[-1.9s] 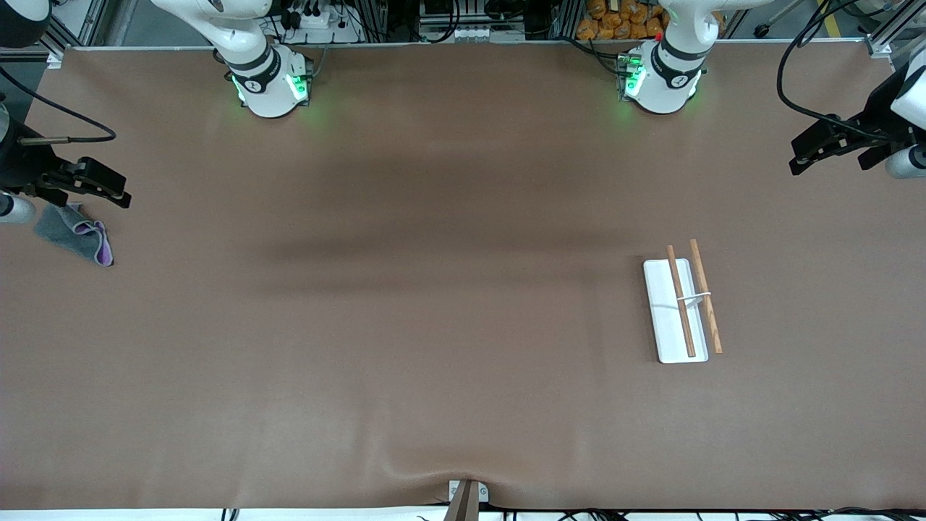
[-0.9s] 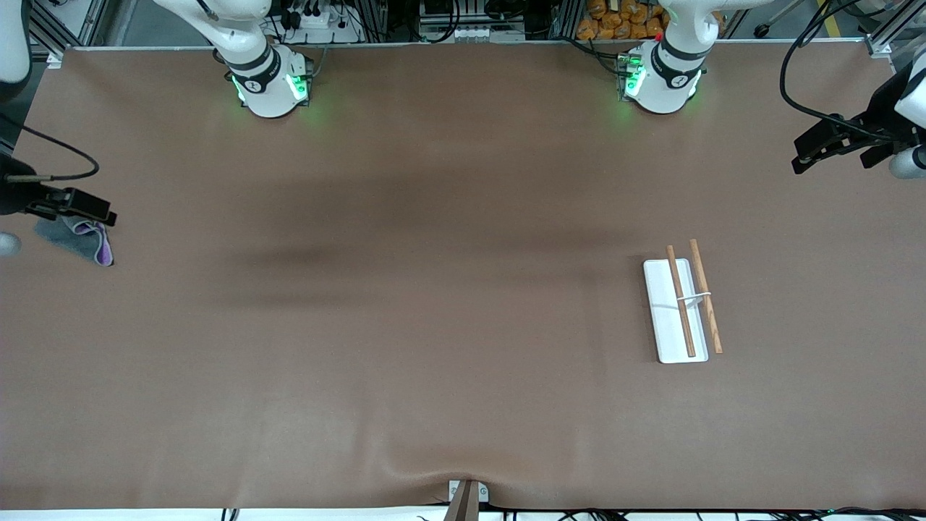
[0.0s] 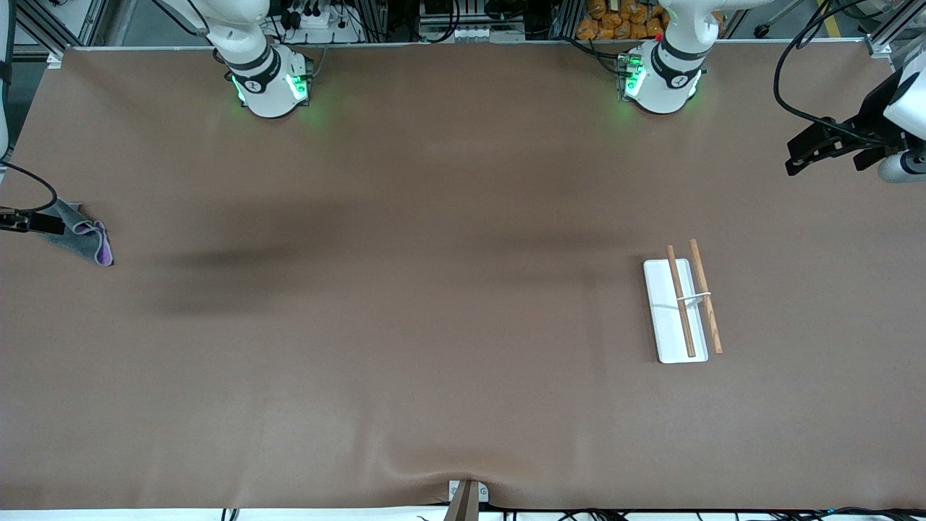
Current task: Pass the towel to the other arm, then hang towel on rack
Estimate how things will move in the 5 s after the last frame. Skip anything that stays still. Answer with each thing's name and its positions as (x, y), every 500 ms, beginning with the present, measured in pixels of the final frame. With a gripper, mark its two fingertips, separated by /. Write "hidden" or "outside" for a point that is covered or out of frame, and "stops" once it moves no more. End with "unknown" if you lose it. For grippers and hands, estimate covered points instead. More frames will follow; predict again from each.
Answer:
robot's right gripper: (2, 222)/(60, 229) outside/(37, 235) outside/(44, 243) (8, 256)/(50, 239) (22, 242)/(57, 222) (48, 231)/(74, 214) (64, 223)/(77, 214) (74, 223)/(83, 216) (79, 222)/(80, 222) (66, 222)/(67, 221) (58, 217)/(59, 216)

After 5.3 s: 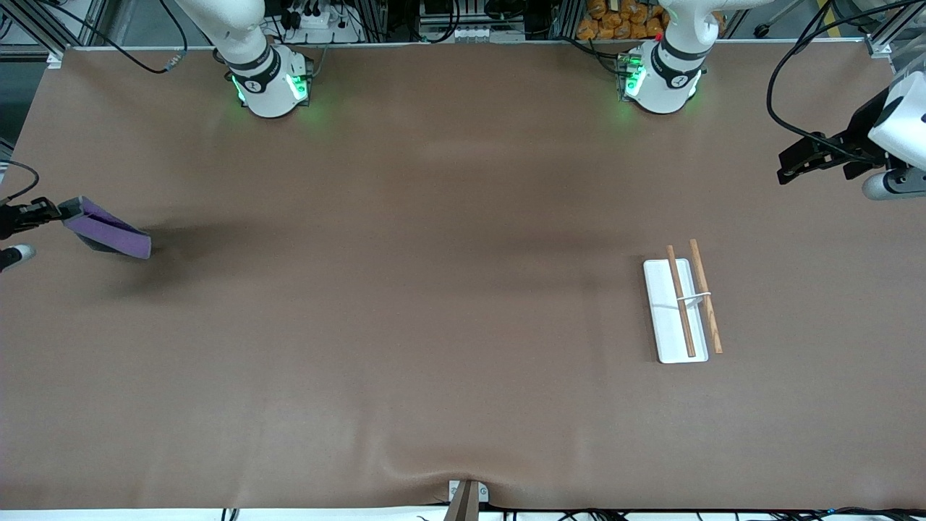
gray and purple towel: (106, 230) (143, 227) (180, 225) (228, 219) (273, 212) (328, 212) (398, 220) (458, 234) (502, 262) (529, 291) (551, 292)
robot's left gripper: (782, 179)/(843, 174) (782, 179)/(843, 174) (782, 179)/(843, 174) (780, 179)/(841, 174) (779, 179)/(840, 174) (778, 179)/(839, 175) (769, 184)/(829, 181) (753, 201)/(812, 197) (715, 228)/(769, 219) (691, 283)/(737, 271) (658, 325)/(700, 314)
robot's right gripper: (66, 212)/(67, 212) (94, 208)/(94, 208) (142, 205)/(143, 205) (194, 198)/(195, 198) (239, 191)/(240, 191) (304, 186)/(305, 186) (377, 193)/(378, 193) (442, 204)/(442, 205) (504, 236)/(505, 237) (526, 264)/(526, 265) (553, 265)/(553, 266)

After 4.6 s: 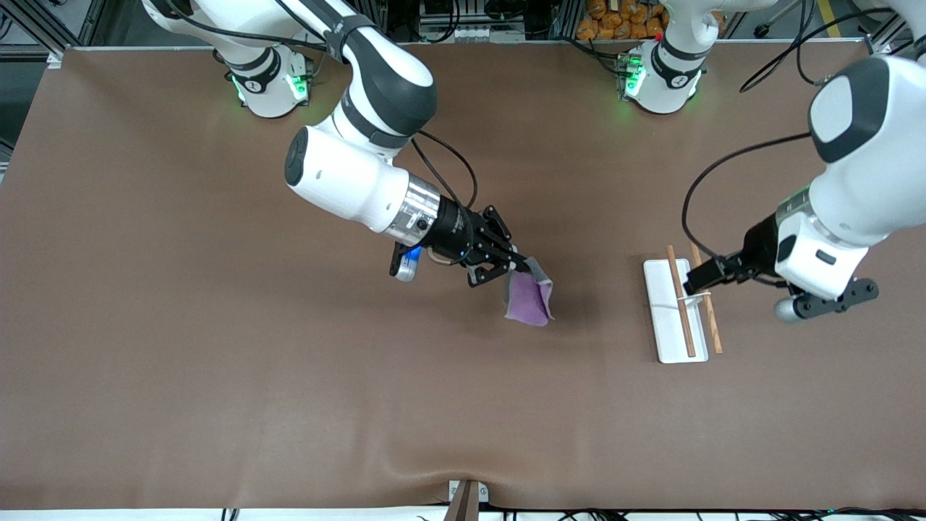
gray and purple towel: (530, 294) (553, 292) (553, 293) (554, 294) (552, 294) (549, 293) (548, 293) (548, 292) (551, 293) (574, 305) (608, 314)
robot's left gripper: (688, 291)/(733, 279) (649, 326)/(691, 316) (601, 324)/(642, 311) (586, 322)/(612, 309) (575, 307)/(595, 297) (569, 296)/(586, 287) (567, 292)/(580, 285) (563, 289)/(575, 283) (570, 283)/(571, 283) (592, 289)/(592, 289) (619, 295)/(620, 295)
robot's right gripper: (527, 266)/(527, 267) (556, 265)/(556, 266) (555, 267)/(555, 268) (555, 266)/(555, 267) (555, 266)/(555, 267) (554, 266)/(554, 267) (553, 266)/(553, 267) (553, 266)/(553, 267) (553, 266)/(553, 267) (552, 258)/(551, 271) (546, 241)/(545, 279)

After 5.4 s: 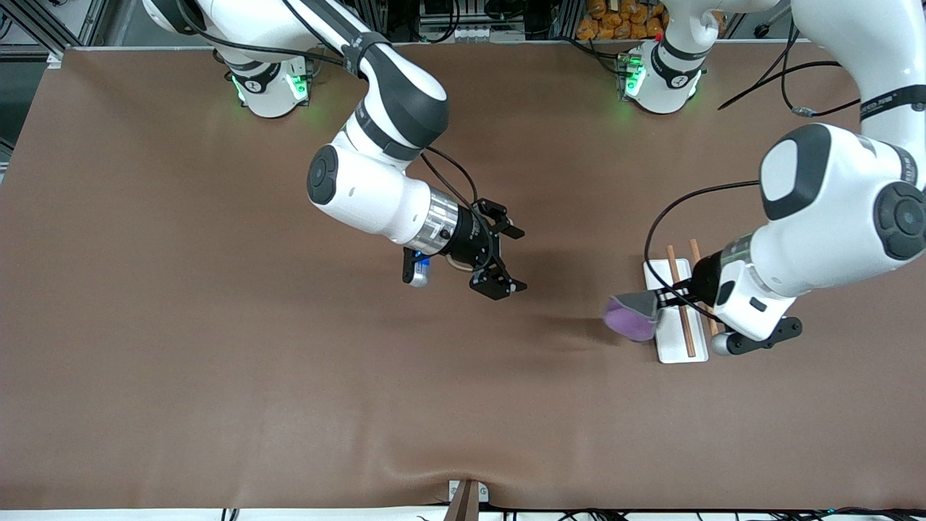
gray and purple towel: (632, 314) (641, 296) (671, 285) (686, 282) (692, 284) (694, 285) (695, 285) (689, 287) (681, 288) stops
robot's left gripper: (657, 303)/(658, 302) (675, 291)/(676, 290) (704, 269)/(705, 269) (744, 271)/(745, 271) (751, 279)/(752, 279) (757, 282)/(758, 282) (759, 284)/(760, 284) (756, 286)/(781, 285) (790, 283)/(835, 282) (822, 254)/(876, 255) (788, 236)/(842, 233)
robot's right gripper: (522, 238)/(524, 286) (501, 226)/(511, 272) (462, 221)/(477, 265) (414, 217)/(438, 258) (361, 220)/(390, 259) (302, 228)/(337, 261) (244, 234)/(284, 259) (161, 252)/(209, 263) (90, 264)/(142, 265) (91, 267)/(143, 265) (110, 234)/(161, 233)

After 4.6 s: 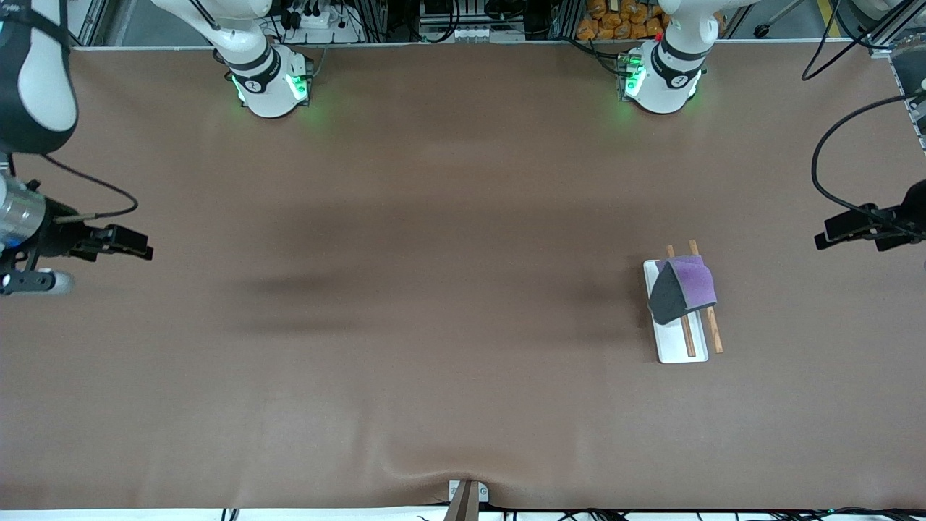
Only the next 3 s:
robot's left gripper: (820, 244)/(875, 245) (777, 233)/(831, 231) (772, 201)/(829, 198) (770, 187)/(828, 184) (778, 176)/(840, 171) (784, 173)/(846, 168) (787, 173)/(850, 168)
robot's right gripper: (98, 256)/(149, 255) (113, 228)/(163, 227) (112, 218)/(165, 215) (104, 214)/(159, 210) (91, 212)/(149, 208) stops

